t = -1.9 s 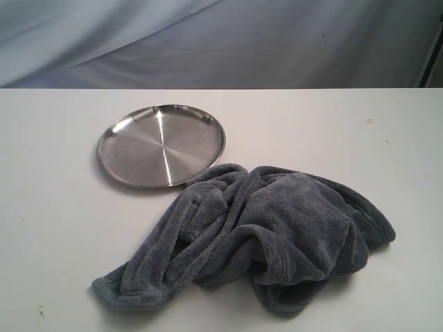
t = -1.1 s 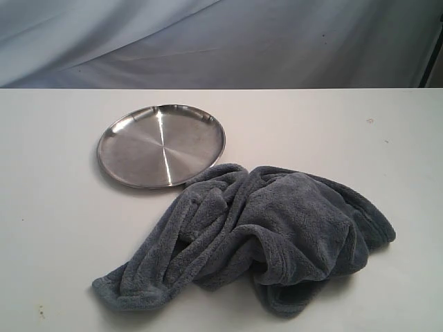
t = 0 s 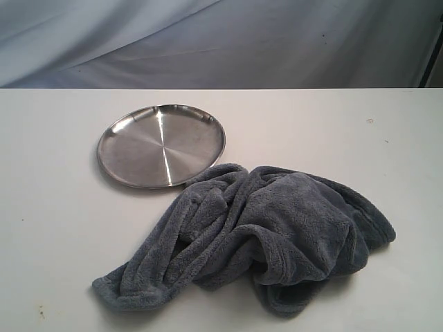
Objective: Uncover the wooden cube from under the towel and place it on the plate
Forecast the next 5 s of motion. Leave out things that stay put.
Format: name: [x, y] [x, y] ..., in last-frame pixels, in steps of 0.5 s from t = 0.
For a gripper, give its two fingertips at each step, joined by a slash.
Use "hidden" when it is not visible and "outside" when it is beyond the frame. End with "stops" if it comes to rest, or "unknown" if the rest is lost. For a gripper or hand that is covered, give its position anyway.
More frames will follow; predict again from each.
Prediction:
robot's right gripper: outside outside outside [430, 136]/[430, 136] [258, 266]/[258, 266] [322, 277]/[322, 277] [373, 204]/[373, 204] [318, 141]/[318, 141] [233, 138]/[233, 138] [188, 214]/[188, 214] [280, 309]/[280, 309]

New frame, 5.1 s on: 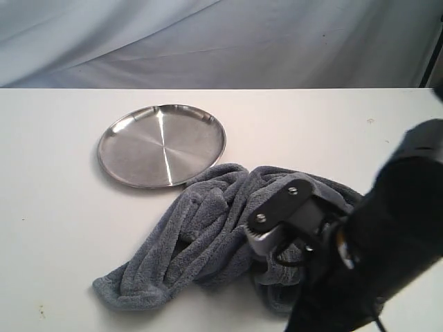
robot's right gripper: [305, 312]/[305, 312] [400, 256]/[400, 256] [405, 239]/[405, 239] [360, 187]/[360, 187] [297, 157]/[297, 157] [225, 186]/[225, 186] [229, 285]/[229, 285] [323, 308]/[323, 308] [372, 268]/[372, 268] [383, 222]/[383, 222] [342, 186]/[342, 186]

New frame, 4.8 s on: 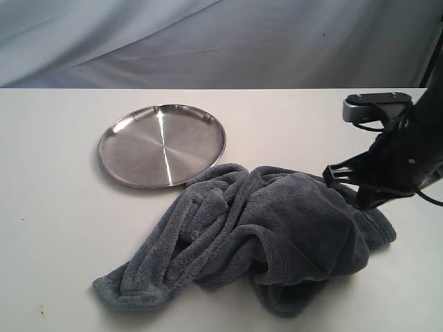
grey towel: [255, 235] [255, 235] [255, 235] [255, 235] [255, 235] [255, 235] [255, 235] [253, 208] [251, 144] [290, 109] [311, 103]
robot's right gripper: [363, 203]/[363, 203] [312, 179]/[312, 179] [305, 184]/[305, 184] [287, 189]/[287, 189] [266, 211]/[301, 178] [270, 218]/[301, 189] [282, 211]/[292, 202] [288, 158]/[289, 158] outside outside outside

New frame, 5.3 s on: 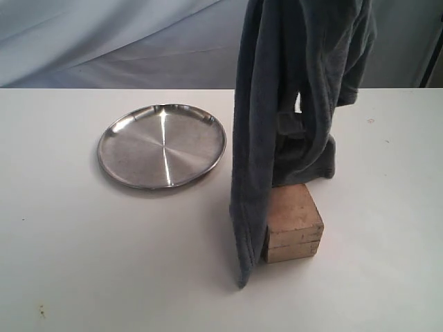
grey towel: [291, 107] [280, 124] [279, 143] [277, 161] [277, 162] [278, 160] [278, 159] [278, 159] [278, 156] [288, 140] [292, 133]
robot's right gripper: outside outside [285, 62]/[286, 61] [278, 115]/[279, 115] [262, 115]/[297, 106] [233, 133]/[273, 118] [244, 201]/[277, 172] [237, 207]/[266, 181] [242, 180]/[243, 179] [265, 97]/[266, 97] [310, 109]/[314, 108]

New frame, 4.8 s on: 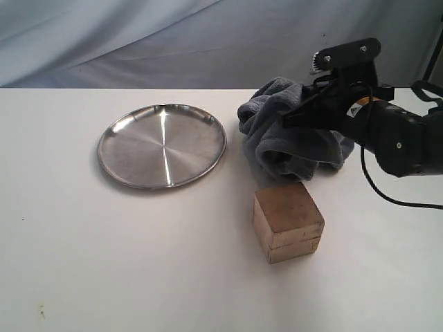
grey towel: [293, 131] [291, 135] [289, 138] [287, 140] [287, 140] [287, 140] [287, 140] [287, 140] [287, 142] [284, 163] [283, 167]
wooden cube: [288, 223] [288, 223] [288, 223] [288, 223] [287, 223] [286, 223] [283, 224] [279, 224] [285, 231] [239, 194] [179, 138]
robot's right gripper: [304, 90]/[305, 90] [297, 102]/[332, 95] [249, 130]/[296, 116] [257, 220]/[321, 204] [250, 227]/[307, 202] [257, 218]/[315, 193] [257, 233]/[310, 204] [255, 232]/[300, 212] [254, 221]/[303, 205] [212, 182]/[264, 160] [147, 121]/[198, 96]

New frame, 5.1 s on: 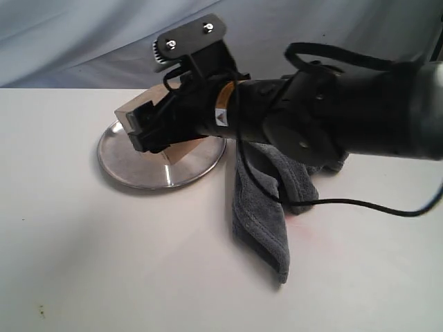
wooden cube: [163, 122] [131, 115] [136, 128] [139, 136] [141, 142] stops
robot's right gripper: [131, 116]/[179, 90] [103, 106]/[148, 91] [113, 119]/[154, 107] [120, 130]/[160, 118] [122, 141]/[163, 127] [103, 123]/[148, 106] [121, 108]/[156, 85] [224, 69]/[224, 69] [357, 17]/[357, 17] outside outside

